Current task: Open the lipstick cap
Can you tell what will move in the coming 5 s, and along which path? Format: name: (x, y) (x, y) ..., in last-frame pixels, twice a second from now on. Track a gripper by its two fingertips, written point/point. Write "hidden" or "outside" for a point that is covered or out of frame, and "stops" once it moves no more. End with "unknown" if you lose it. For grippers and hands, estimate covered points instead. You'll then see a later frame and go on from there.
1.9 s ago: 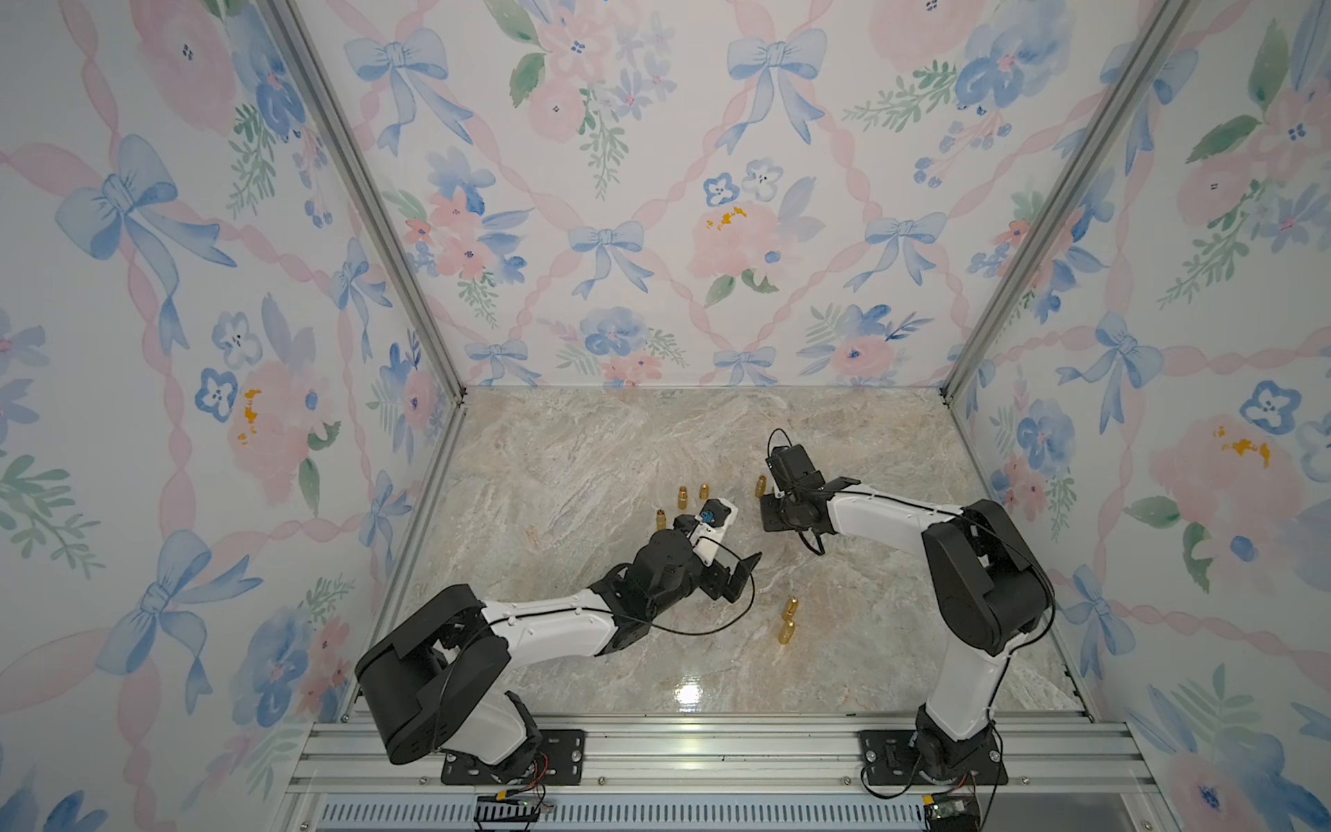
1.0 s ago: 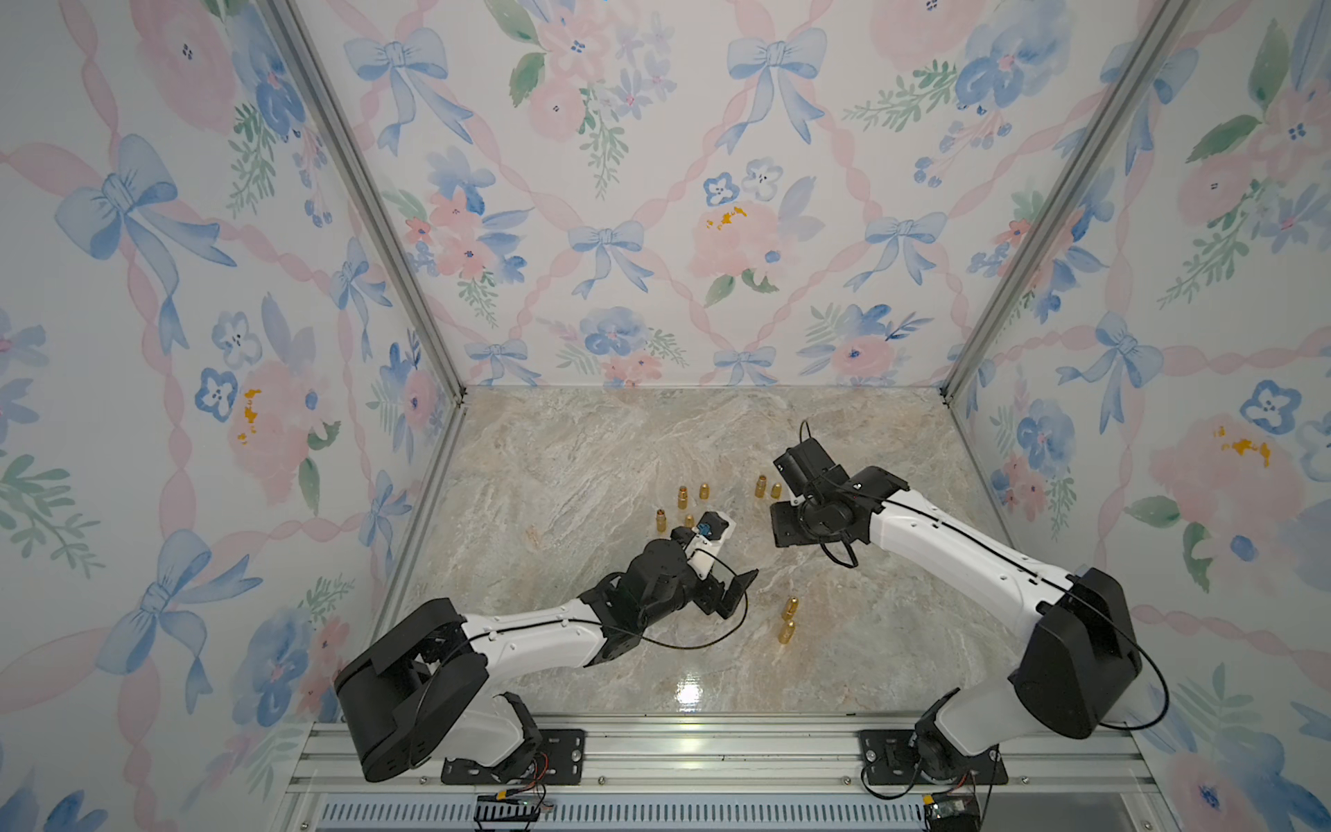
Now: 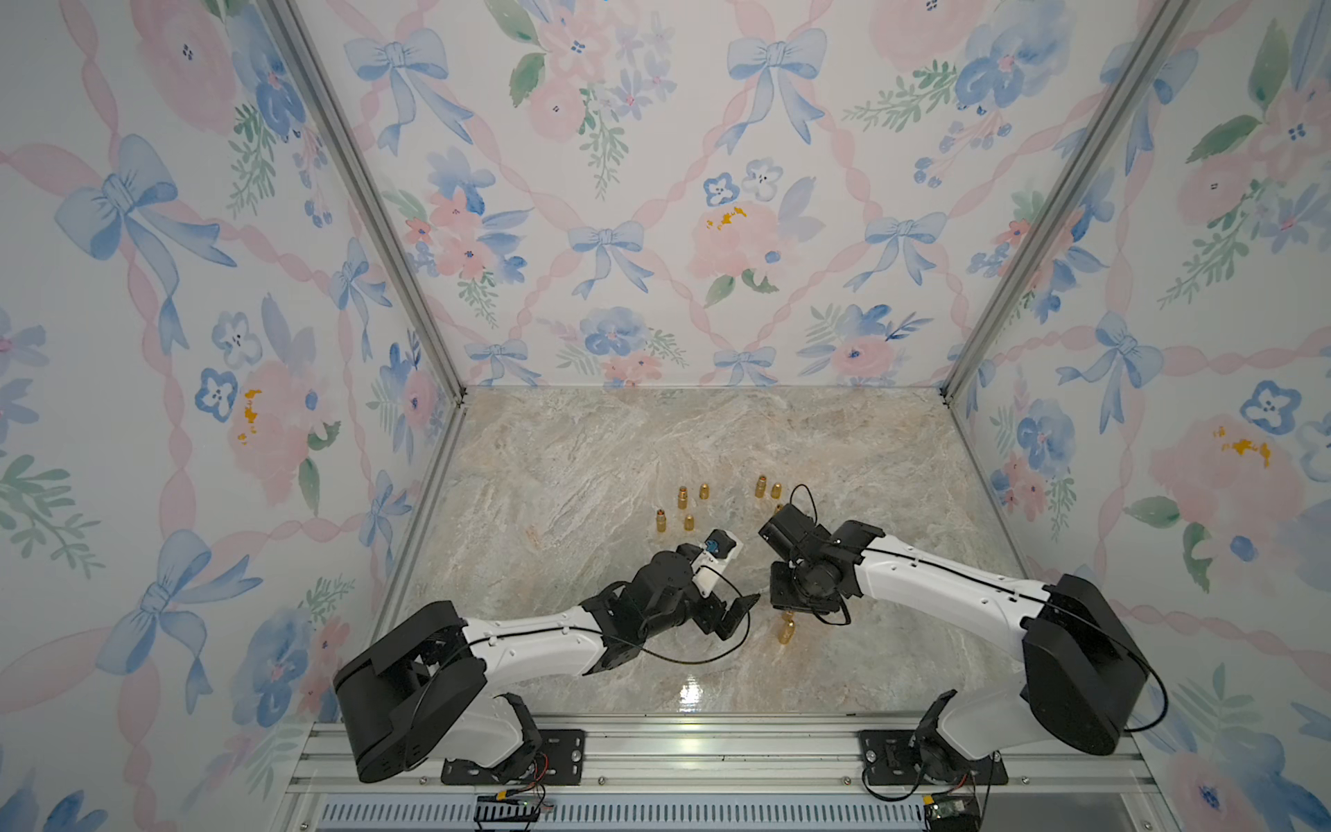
gold lipstick body: (790, 612) (790, 612) hidden hidden (776, 563) (764, 559) (758, 556) (756, 554) (752, 555) stops
gold lipstick cap: hidden hidden hidden hidden hidden (775, 551) (771, 547) (770, 541) (771, 535) (773, 529) (790, 519)
robot's left gripper: (719, 557)/(758, 598) (718, 557)/(756, 598) (716, 555)/(755, 595) (721, 550)/(755, 591) (747, 558)/(765, 590) (762, 557)/(770, 572) (763, 555)/(769, 564) (755, 555)/(761, 564) (752, 555)/(758, 564) (748, 552)/(754, 561) (737, 558)/(744, 567)
robot's right gripper: (776, 599)/(799, 602) (780, 606)/(796, 608) (783, 607)/(793, 608) (777, 568)/(787, 569) (780, 549)/(788, 551) (764, 550)/(771, 552) (759, 546)/(766, 549) (758, 539)/(772, 543) (760, 539)/(768, 541) (762, 531)/(769, 532) (783, 514)/(790, 516)

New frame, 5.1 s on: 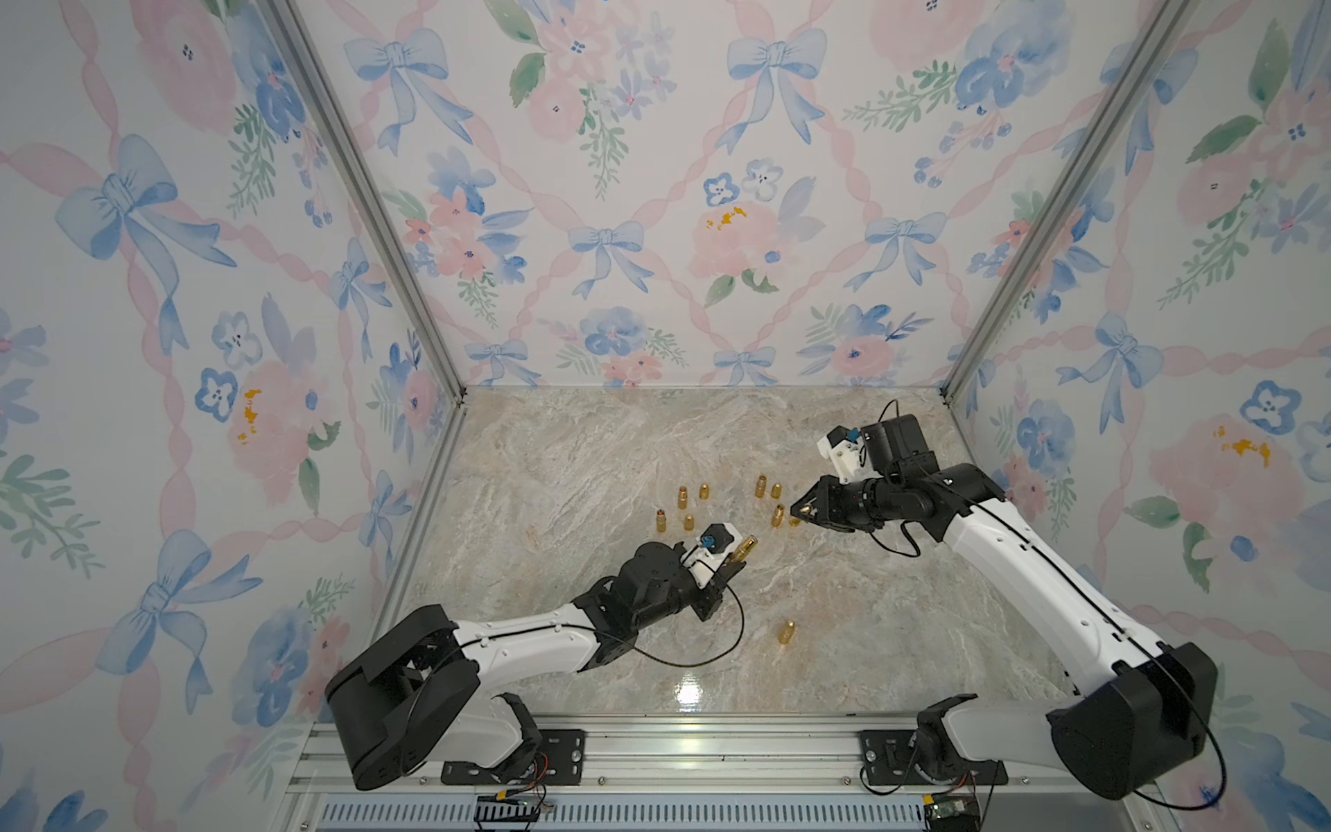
gold lipstick body: (745, 549) (749, 542) (752, 537) (753, 536) (753, 535) (751, 535) (753, 532) (756, 532) (759, 530) (769, 529) (782, 528)
gold lipstick cap: (796, 516) hidden hidden hidden hidden (807, 541) (807, 541) hidden hidden hidden (807, 541)
robot's left gripper: (737, 556)/(743, 564) (744, 546)/(751, 554) (745, 542)/(752, 550) (744, 541)/(751, 550) (744, 541)/(751, 549) (743, 540)/(750, 548) (748, 536)/(756, 544) (754, 539)/(761, 547) (754, 535)/(761, 543) (741, 526)/(766, 552) (724, 525)/(765, 565)
robot's right gripper: (793, 511)/(801, 513) (818, 528)/(827, 529) (808, 534)/(816, 535) (804, 538)/(813, 538) (799, 538)/(820, 539) (804, 519)/(831, 520) (766, 525)/(786, 529) (747, 529)/(759, 532) (747, 531)/(753, 532) (765, 521)/(772, 522) (778, 523)/(787, 523)

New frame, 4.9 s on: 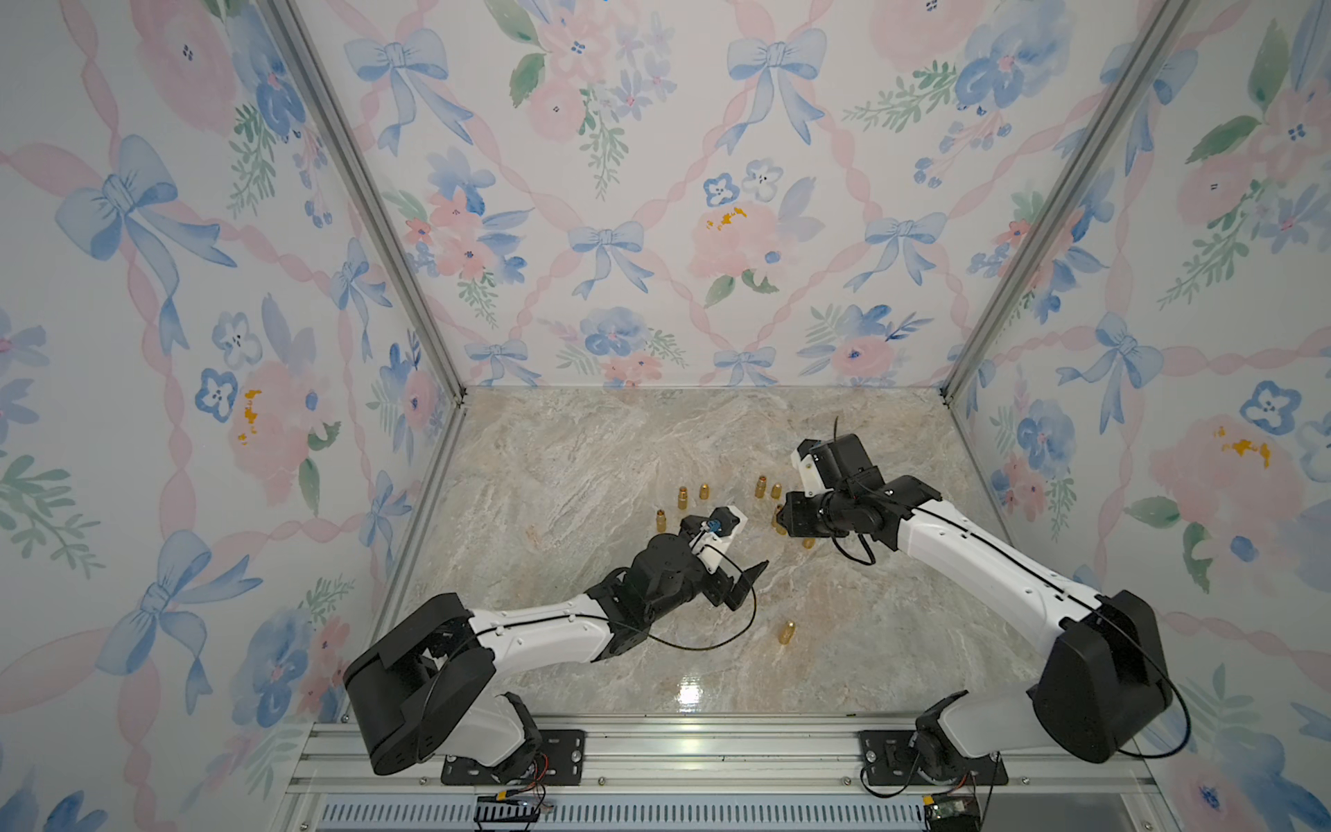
robot's left gripper: (726, 523)/(766, 564) (724, 530)/(765, 570) (722, 530)/(764, 568) (721, 530)/(763, 567) (720, 529)/(763, 567) (711, 537)/(754, 574) (699, 556)/(741, 592) (693, 565)/(735, 601) stops
robot's right gripper: (778, 519)/(787, 519) (779, 534)/(788, 534) (779, 539)/(787, 539) (777, 538)/(789, 537) (772, 538)/(794, 536) (774, 532)/(804, 529) (767, 583)/(801, 580) (777, 630)/(810, 630) (773, 634)/(794, 634) (778, 633)/(791, 633) (780, 621)/(791, 620)

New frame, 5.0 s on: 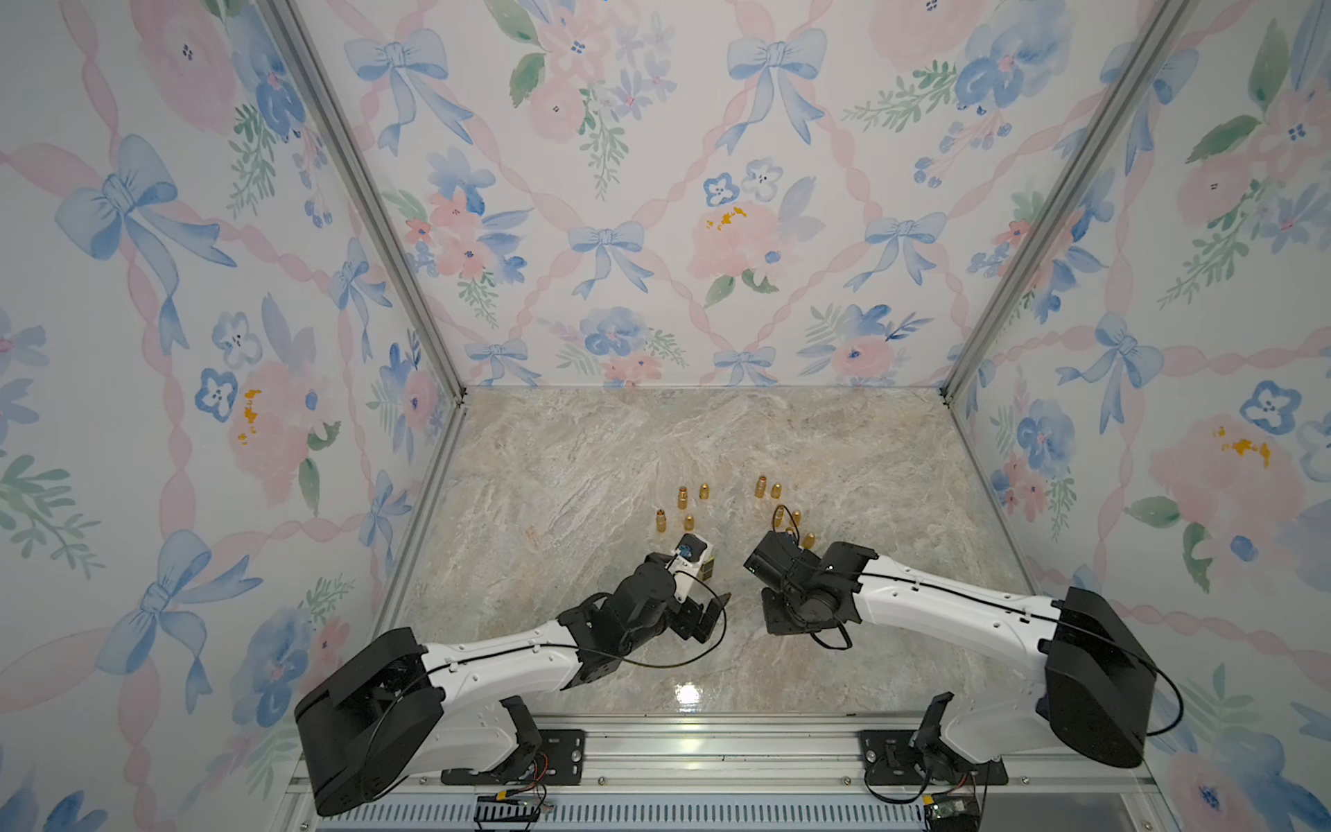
gold lipstick body: hidden hidden (765, 584) (760, 582) (755, 580) (750, 577) (747, 574) (746, 574) (742, 571) (728, 568) (687, 547)
gold lipstick cap: hidden hidden (774, 578) (770, 575) (766, 572) (762, 568) (759, 563) (757, 561) (756, 557) (760, 545) (730, 533)
robot's left gripper: (685, 562)/(728, 597) (709, 563)/(740, 605) (754, 574)/(768, 605) (768, 572)/(777, 592) (770, 573)/(775, 583) (753, 575)/(759, 585) (753, 571)/(759, 580) (751, 570)/(758, 579) (748, 567)/(754, 576) (724, 573)/(731, 582) (692, 548)/(701, 554)
robot's right gripper: (779, 618)/(790, 617) (772, 592)/(783, 591) (768, 578)/(778, 578) (762, 574)/(770, 574) (762, 573)/(770, 574) (759, 566)/(774, 567) (751, 561)/(763, 561) (751, 559)/(758, 559) (750, 554)/(757, 554) (757, 537)/(764, 538) (734, 527)/(741, 526)

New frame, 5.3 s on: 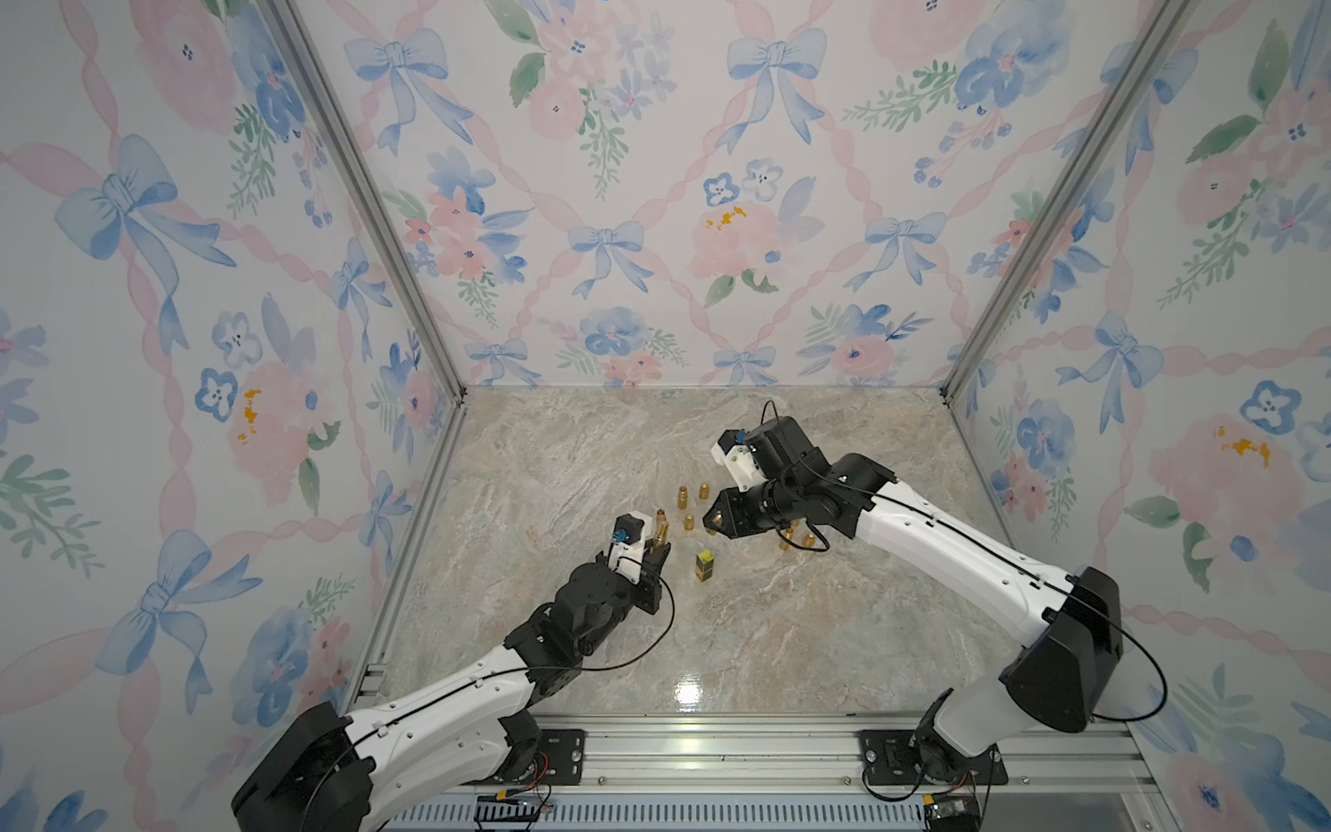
gold lipstick body: (661, 532) (634, 537) (607, 541) (605, 541) (605, 541) (605, 541) (611, 540) (622, 539) (649, 543) stops
gold lipstick cap: (709, 526) hidden hidden hidden hidden hidden hidden (659, 551) (659, 551) hidden hidden
robot's left gripper: (659, 542)/(668, 546) (623, 546)/(633, 548) (607, 547)/(617, 547) (605, 547)/(615, 547) (605, 548)/(615, 549) (605, 548)/(615, 549) (605, 548)/(615, 549) (620, 544)/(630, 547) (650, 546)/(659, 551) (662, 548)/(670, 554) (664, 547)/(672, 553)
robot's right gripper: (705, 522)/(713, 521) (664, 527)/(672, 523) (655, 546)/(662, 542) (649, 546)/(656, 542) (652, 549)/(659, 546) (651, 553)/(664, 546) (648, 549)/(668, 538) (654, 519)/(680, 507) (662, 547)/(689, 537) (653, 549)/(678, 542) (651, 546)/(670, 543)

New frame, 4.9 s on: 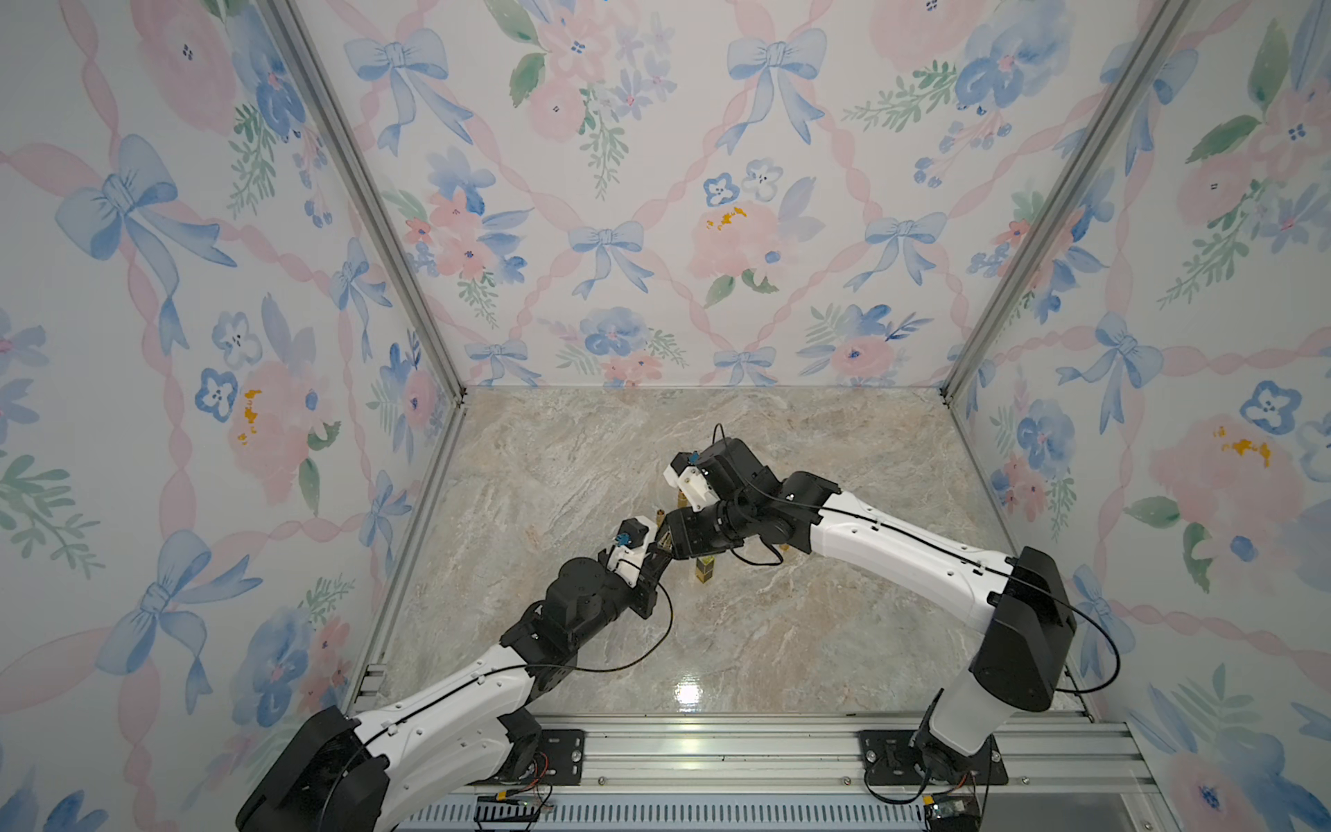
robot's left gripper: (664, 547)/(672, 553) (665, 547)/(673, 554) (663, 545)/(672, 551) (627, 527)/(670, 548) (575, 531)/(630, 535) (557, 536)/(610, 530) (556, 539)/(608, 531) (557, 539)/(609, 531) (556, 539)/(609, 531) (556, 536)/(609, 529) (579, 527)/(630, 530)
robot's right gripper: (652, 546)/(672, 543) (654, 544)/(668, 543) (657, 542)/(665, 541) (658, 520)/(666, 519) (650, 528)/(658, 525) (628, 543)/(635, 538) (626, 539)/(633, 534) (628, 545)/(635, 540) (623, 548)/(636, 539) (617, 541)/(635, 529) (655, 502)/(683, 490)

